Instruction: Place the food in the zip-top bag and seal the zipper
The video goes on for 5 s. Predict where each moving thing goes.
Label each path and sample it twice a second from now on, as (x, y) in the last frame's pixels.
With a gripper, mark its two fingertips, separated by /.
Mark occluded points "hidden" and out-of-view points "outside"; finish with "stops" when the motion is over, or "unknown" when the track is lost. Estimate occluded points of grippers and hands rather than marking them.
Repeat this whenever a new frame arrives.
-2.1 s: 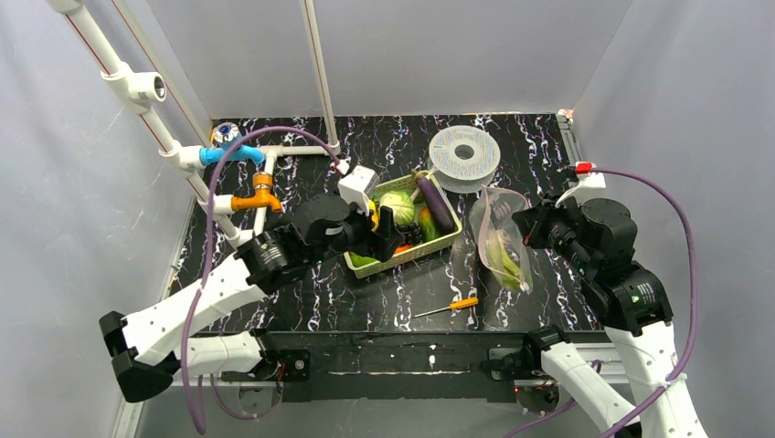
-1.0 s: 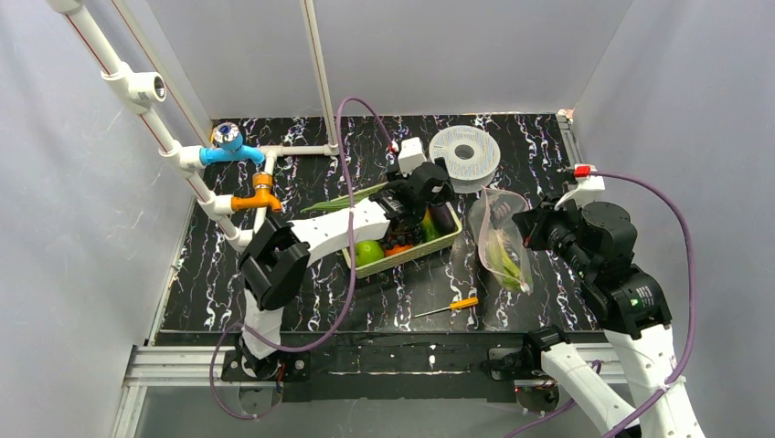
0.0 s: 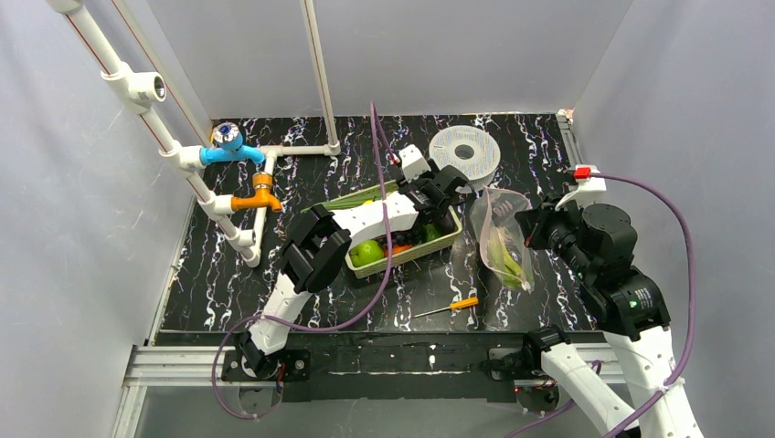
clear zip-top bag: (503, 237) (503, 238) (500, 238) (493, 238) (490, 244) stops
purple eggplant: (435, 203) (434, 202) (437, 195) (455, 193) (510, 225) (506, 223) (502, 223) (494, 229) (484, 230) (478, 237) (476, 246)
yellow-green bananas: (506, 263) (507, 263) (505, 264) (498, 266) (493, 269) (493, 269) (493, 268) (490, 267) (492, 268) stops
robot's left gripper: (421, 188)/(435, 181) (425, 181)/(434, 177) (426, 157)/(436, 155) (475, 168)/(475, 182) (533, 227)/(524, 242) (530, 226)/(522, 241) (525, 228)/(517, 243) (515, 240)/(506, 254) (510, 228)/(500, 250) (498, 220)/(488, 254) (443, 195)/(447, 237)
robot's right gripper: (518, 213)/(518, 213) (518, 213)/(518, 213) (516, 212)/(516, 212) (506, 213)/(506, 213) (498, 215)/(498, 215) (499, 215)/(499, 215) (497, 216)/(497, 216) (494, 213)/(494, 213) (494, 214)/(494, 214) (494, 215)/(494, 215) (500, 218)/(500, 218)

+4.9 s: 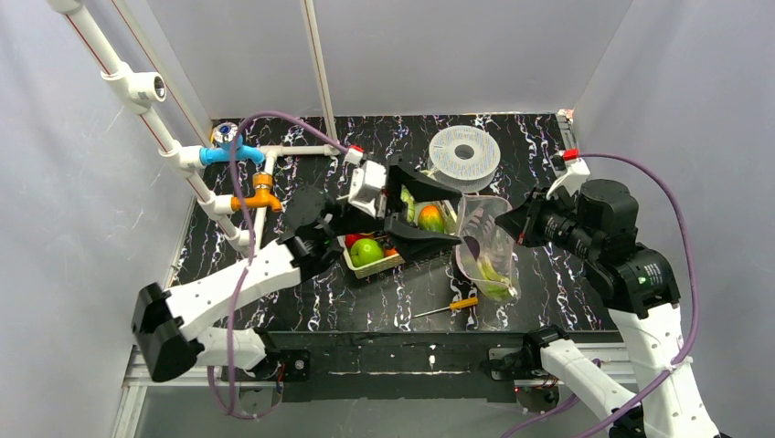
clear zip-top bag: (488, 246) (494, 241) (516, 227) (505, 240) (504, 241) (505, 241) (505, 241) (504, 241) (504, 242) (501, 244) (499, 246)
purple eggplant: (475, 248) (482, 238) (505, 224) (495, 235) (495, 235) (496, 235) (496, 235) (495, 235) (494, 236) stops
yellow pear: hidden (366, 220) hidden (366, 220) (366, 220) (366, 220) (364, 221) (387, 213) (450, 255) (479, 248) (486, 234)
yellow-green bananas: (492, 275) (498, 269) (522, 249) (509, 259) (509, 259) (510, 258) (510, 258) (509, 258) (508, 260) (503, 262) (498, 263)
robot's left gripper: (458, 196)/(457, 239) (392, 197)/(420, 223) (374, 204)/(409, 218) (368, 206)/(400, 221) (361, 192)/(379, 200) (364, 193)/(379, 200) (369, 198)/(375, 200) (382, 184)/(387, 187) (457, 224)/(458, 231) (491, 226)/(493, 233) (490, 212)/(493, 219)
robot's right gripper: (497, 218)/(497, 218) (512, 212)/(512, 212) (530, 198)/(530, 198) (509, 216)/(509, 216) (511, 213)/(511, 213) (510, 213)/(510, 213) (509, 213)/(509, 213) stops

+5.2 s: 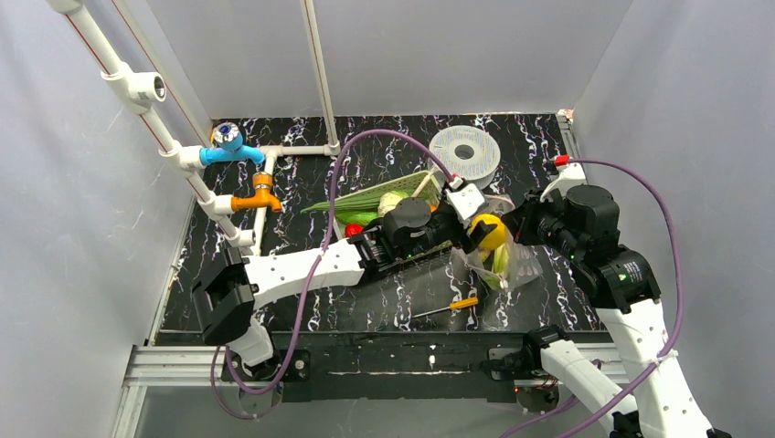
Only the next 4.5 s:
yellow pear: (487, 231) (492, 256) stops
bunch of dark grapes: hidden hidden hidden (398, 233) (398, 233) (398, 233) (398, 233) (399, 231) (408, 218) (453, 232)
robot's left gripper: (482, 197)/(497, 222) (458, 189)/(480, 225) (392, 200)/(421, 231) (360, 224)/(392, 243) (366, 221)/(396, 235) (384, 223)/(407, 237) (398, 227)/(403, 230) (398, 224)/(402, 227) (409, 208)/(413, 211) (458, 230)/(459, 233)

